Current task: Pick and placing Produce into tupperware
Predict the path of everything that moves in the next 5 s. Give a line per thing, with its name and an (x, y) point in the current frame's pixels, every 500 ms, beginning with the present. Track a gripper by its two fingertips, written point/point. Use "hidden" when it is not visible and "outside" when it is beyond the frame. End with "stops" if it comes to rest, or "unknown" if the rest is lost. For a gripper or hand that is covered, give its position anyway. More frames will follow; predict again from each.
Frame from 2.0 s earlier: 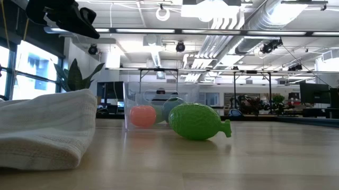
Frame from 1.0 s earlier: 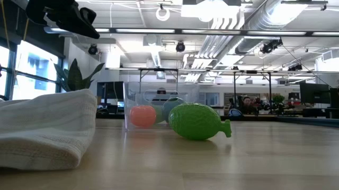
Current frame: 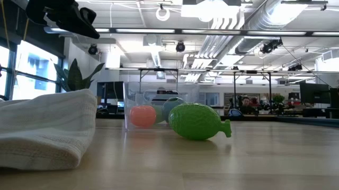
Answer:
red toy apple: hidden hidden (299, 20) (193, 10) (161, 38) (167, 76) (168, 94) (168, 98) stops
clear plastic container: (161, 107) (161, 107) (161, 107) (161, 107) (161, 107) (161, 107) (166, 107) (168, 107) stops
robot's right gripper: outside outside (263, 7)/(275, 38) (177, 6)/(186, 29) (141, 35)/(150, 52) (154, 87)/(161, 95) (154, 98)/(160, 104) (157, 106)/(159, 108) stops

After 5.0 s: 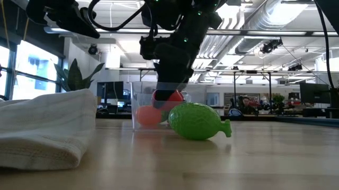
red toy apple: (167, 98) (166, 99) (166, 99) (161, 109) (156, 112) stops
robot's right gripper: (156, 107)/(160, 109) (154, 107)/(160, 109) (155, 107)/(161, 109) (150, 105)/(159, 109) (150, 95)/(160, 104) (169, 66)/(183, 80) (198, 55)/(212, 71) (190, 50)/(206, 69) (187, 98)/(207, 108) (183, 118)/(204, 120) (181, 128)/(202, 126)

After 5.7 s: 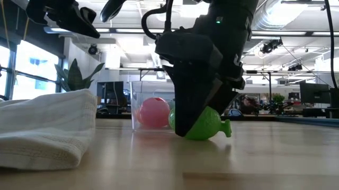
green textured toy fruit with stem: (198, 121) (197, 121) (196, 121) (194, 114) (186, 83) (174, 37) (165, 30) (157, 80) (154, 90) (152, 99) (151, 100)
robot's right gripper: (181, 134)/(202, 131) (182, 134)/(202, 131) (184, 134)/(202, 131) (183, 131)/(197, 130) (181, 121)/(196, 123) (157, 31)/(172, 45) (156, 32)/(169, 38) (145, 87)/(158, 89) (143, 94)/(156, 96) (142, 96)/(155, 98) (140, 103)/(153, 104)

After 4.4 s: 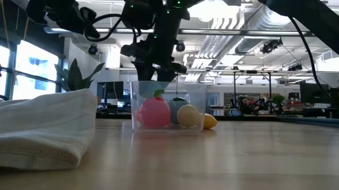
robot's right gripper: (142, 95)/(155, 97) (140, 103)/(153, 105) (140, 103)/(154, 104) (138, 103)/(155, 105) (139, 94)/(156, 97) (156, 70)/(173, 73) (185, 60)/(201, 59) (188, 54)/(206, 52) (209, 63)/(231, 66) (207, 92)/(230, 103) (203, 98)/(223, 109)

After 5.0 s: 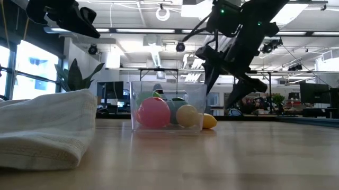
robot's right gripper: (203, 98)/(223, 109) (193, 105)/(213, 118) (190, 113)/(211, 126) (190, 118)/(212, 130) (195, 121)/(217, 131) (198, 121)/(216, 129) (197, 121)/(211, 127) (196, 121)/(207, 126) (195, 124)/(207, 129) (194, 124)/(205, 129) (201, 117)/(211, 121)

